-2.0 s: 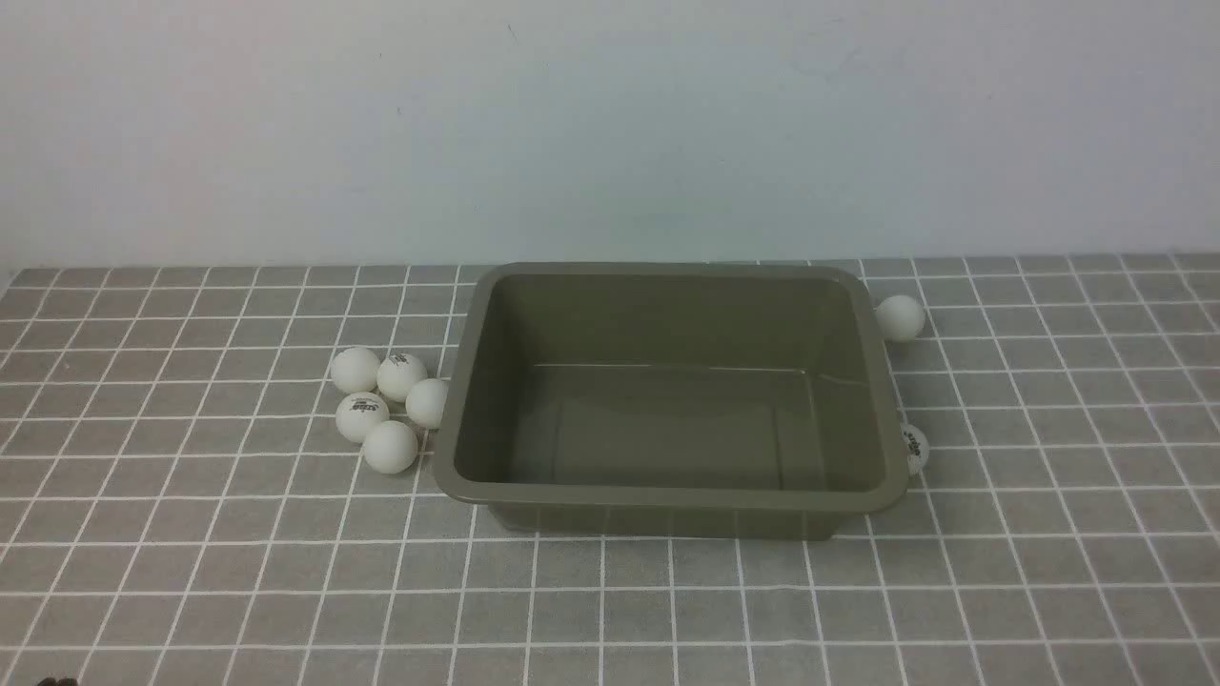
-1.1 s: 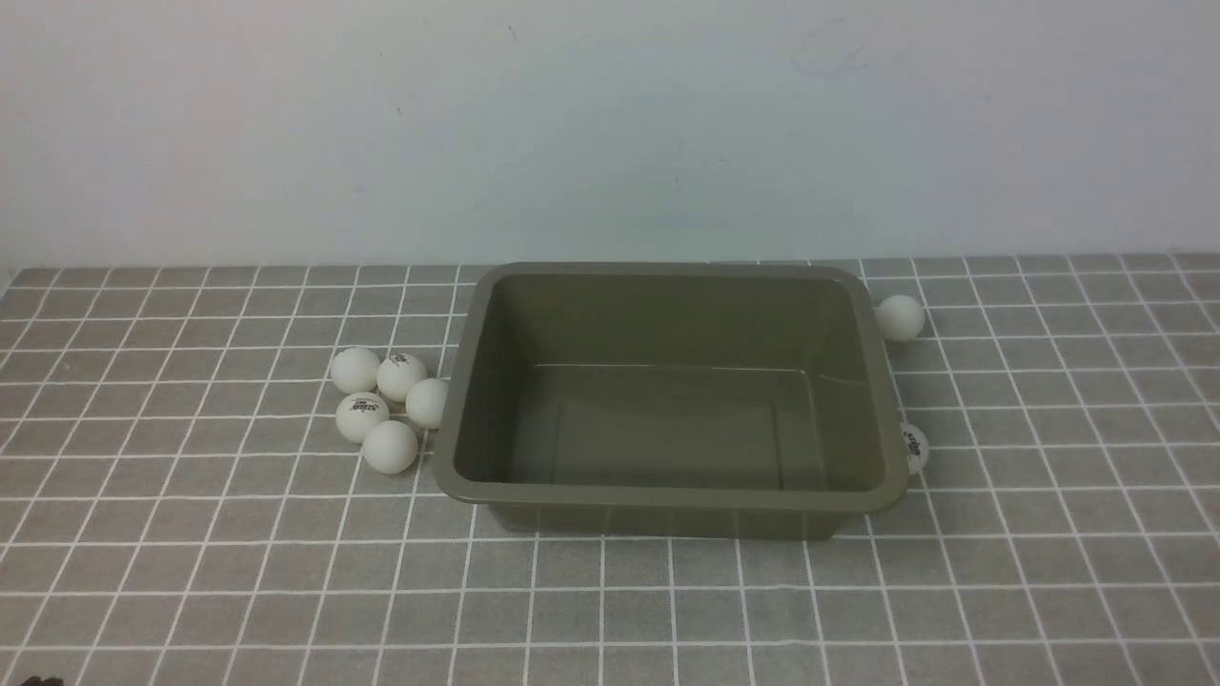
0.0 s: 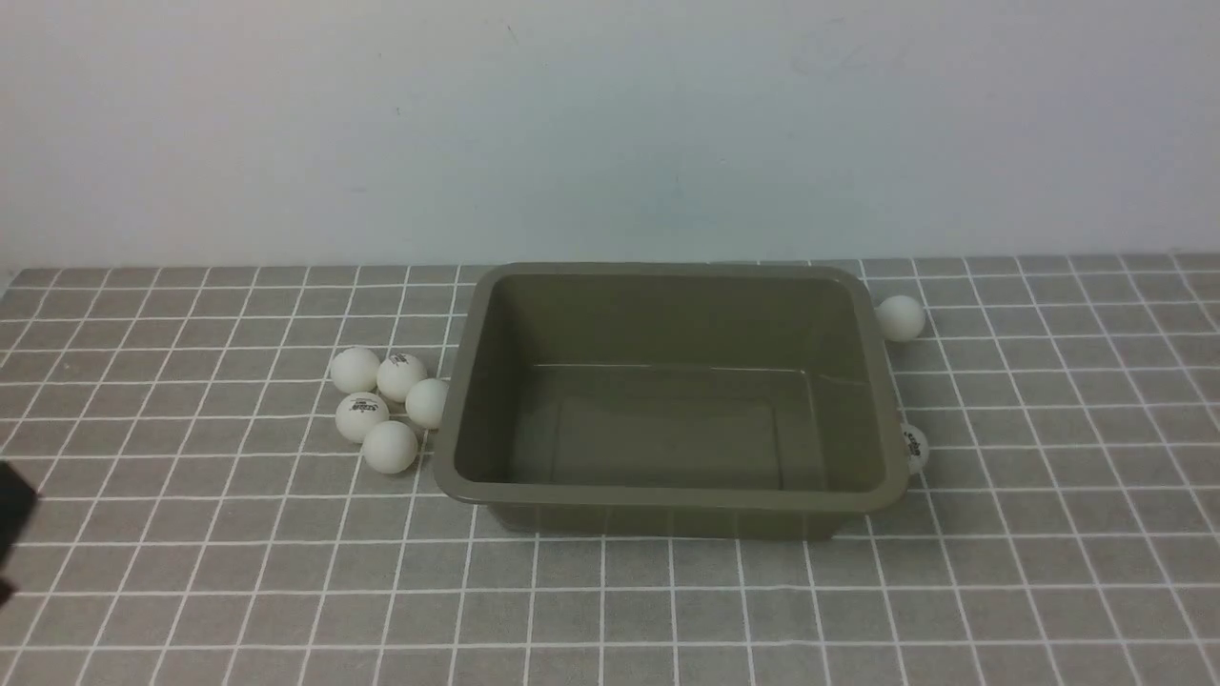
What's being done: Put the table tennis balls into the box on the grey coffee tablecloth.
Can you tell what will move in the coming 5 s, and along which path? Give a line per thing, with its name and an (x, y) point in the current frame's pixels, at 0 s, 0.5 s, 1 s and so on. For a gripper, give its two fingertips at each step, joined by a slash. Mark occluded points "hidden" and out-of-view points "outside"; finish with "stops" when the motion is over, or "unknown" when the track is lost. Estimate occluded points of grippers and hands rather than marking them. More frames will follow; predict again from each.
olive green plastic box: (671, 396) (671, 396) (671, 396) (671, 396) (671, 396) (671, 396) (671, 396) (671, 396) (671, 396) (661, 396) (645, 396)
white table tennis ball: (900, 316) (900, 316) (900, 316) (905, 315) (901, 297) (792, 265) (798, 381) (801, 439) (798, 440) (787, 433) (771, 422)
white table tennis ball: (355, 370) (355, 370) (355, 370) (355, 370) (355, 370) (355, 370) (355, 370) (348, 365) (330, 352) (397, 368) (522, 403)
robot's left gripper: outside (219, 503)/(219, 503) (236, 441)/(236, 441) (226, 456)/(226, 456) (251, 408)/(251, 408) (300, 350)/(353, 350) (308, 354)/(378, 355) (312, 342)/(381, 343) (328, 382)/(376, 383) (328, 250)/(374, 255) (512, 337)/(563, 354)
robot's right gripper: outside (1164, 353)/(1165, 354) (988, 272)/(1026, 275) (862, 319)/(928, 323) (908, 252)/(954, 254) (750, 268)/(797, 263) (748, 274)/(827, 263) (764, 266)/(841, 257) (908, 193)/(1004, 172) (927, 445)/(1010, 431) (869, 442)/(943, 444)

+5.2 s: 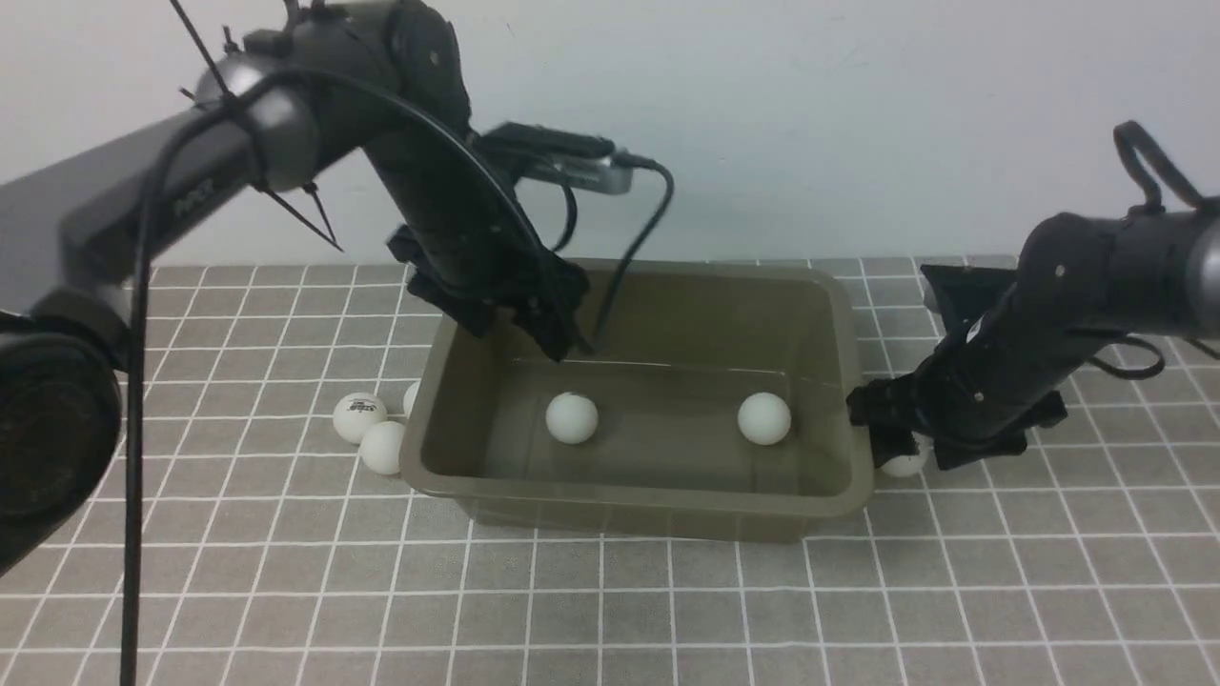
olive green plastic box: (639, 396) (645, 396) (674, 399) (717, 402) stops
white table tennis ball: (764, 417) (768, 434) (801, 445) (852, 454) (835, 444) (835, 433) (835, 436) stops
white table tennis ball: (572, 417) (641, 442) (709, 463) (776, 482) (766, 461) (734, 433) (703, 414) stops
white table tennis ball: (900, 454) hidden hidden (629, 389) (578, 410) (582, 453) (564, 471) (564, 483) stops
white table tennis ball: hidden hidden hidden (473, 358) (473, 358) (465, 331) (595, 299) (620, 405) (654, 481) (689, 498) (694, 492)
white table tennis ball: (360, 417) (360, 417) (360, 417) (360, 417) (360, 417) (360, 417) (360, 417) (360, 417) (360, 417) (401, 354) (516, 326)
robot's left gripper: (496, 332)/(562, 353) (376, 283)/(376, 283) (491, 369)/(491, 369) (367, 290)/(368, 290) (438, 342)/(491, 356) (410, 288)/(451, 300) (584, 293)/(627, 310) (362, 251)/(363, 251) (310, 394)/(364, 396) (325, 406)/(367, 407) (571, 311)/(609, 325)
robot's right gripper: (872, 460)/(938, 461) (925, 313)/(980, 314) (787, 355)/(844, 349) (871, 305)/(929, 286) (947, 232)/(978, 223) (1178, 160)/(1218, 145) outside outside outside outside outside

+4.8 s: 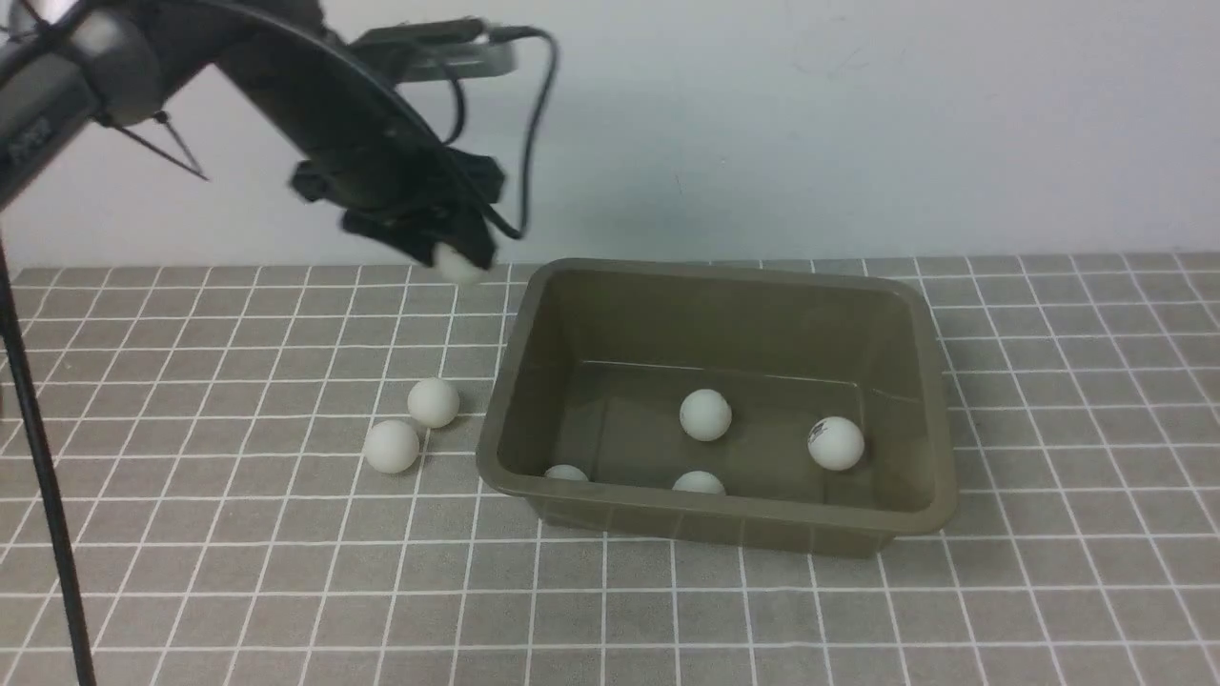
white table tennis ball: (705, 414) (705, 414) (705, 414) (705, 414) (710, 418) (715, 422) (722, 431) (734, 458) (734, 480) stops
white table tennis ball: (698, 495) (688, 488) (665, 488) (635, 486) stops
white table tennis ball: (461, 259) (599, 427) (581, 429) (581, 438) (585, 436) (588, 433) (590, 431) (587, 433) (589, 433) (574, 448) (581, 433)
white table tennis ball: (431, 402) (431, 402) (431, 402) (431, 402) (517, 402) (602, 402) (675, 407) (692, 430) (701, 444) stops
white table tennis ball: (389, 446) (389, 446) (389, 446) (389, 446) (389, 446) (389, 446) (389, 446) (397, 413) (440, 246) (679, 393) (833, 389)
robot's left gripper: (454, 260)/(496, 263) (521, 298)/(577, 325) (380, 294)/(388, 296) (385, 388)/(451, 405) (428, 253)/(470, 262) (593, 270)/(656, 289) (332, 343)/(333, 343) (365, 427)/(426, 443) (431, 254)/(475, 260) (562, 293)/(634, 321) (362, 163)/(362, 163)

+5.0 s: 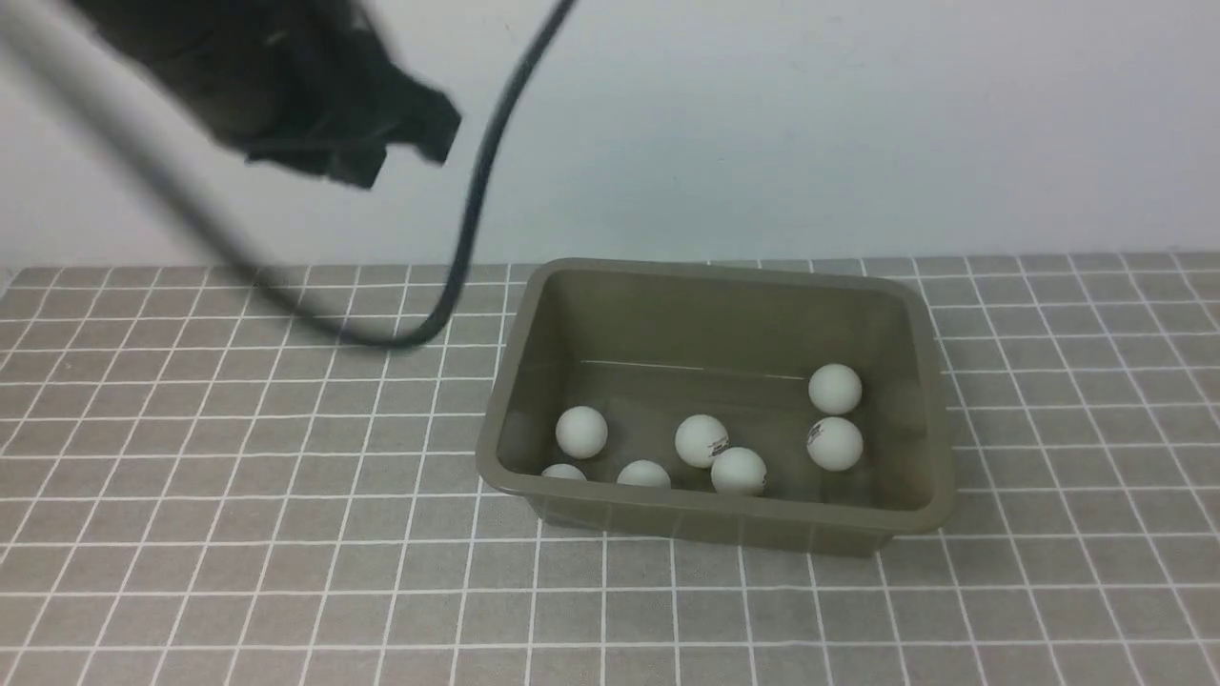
robot's left gripper: (362, 163)/(362, 163) (169, 434)/(169, 434) (138, 535)/(138, 535) (141, 538)/(141, 538) (112, 534)/(112, 534) outside stops

